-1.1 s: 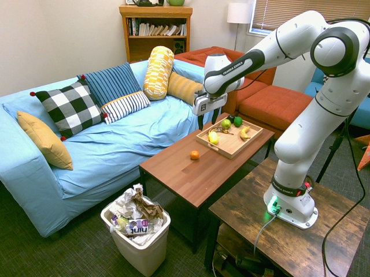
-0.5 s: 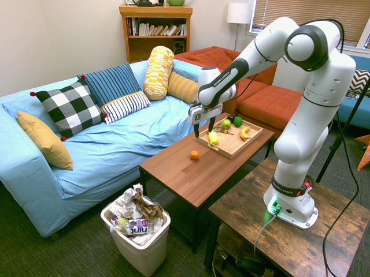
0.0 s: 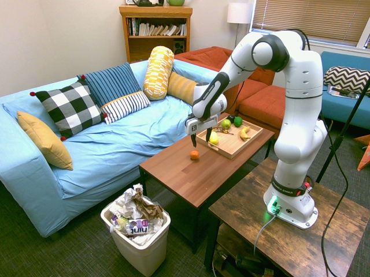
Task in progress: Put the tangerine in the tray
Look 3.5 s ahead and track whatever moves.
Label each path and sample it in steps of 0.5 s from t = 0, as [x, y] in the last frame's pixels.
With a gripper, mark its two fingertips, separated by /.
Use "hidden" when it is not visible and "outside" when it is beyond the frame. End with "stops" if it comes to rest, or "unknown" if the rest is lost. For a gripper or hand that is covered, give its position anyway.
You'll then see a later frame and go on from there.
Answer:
orange tangerine: [195, 155] [195, 155] [194, 155] [194, 154] [194, 154] [209, 131] [231, 129] [230, 138]
robot gripper: [195, 147]/[208, 141] [190, 156]/[202, 151] [190, 157]/[200, 152] [190, 156]/[199, 152] [190, 156]/[198, 152] [205, 134]/[213, 130] [227, 131]/[236, 129] [226, 140]/[234, 138]

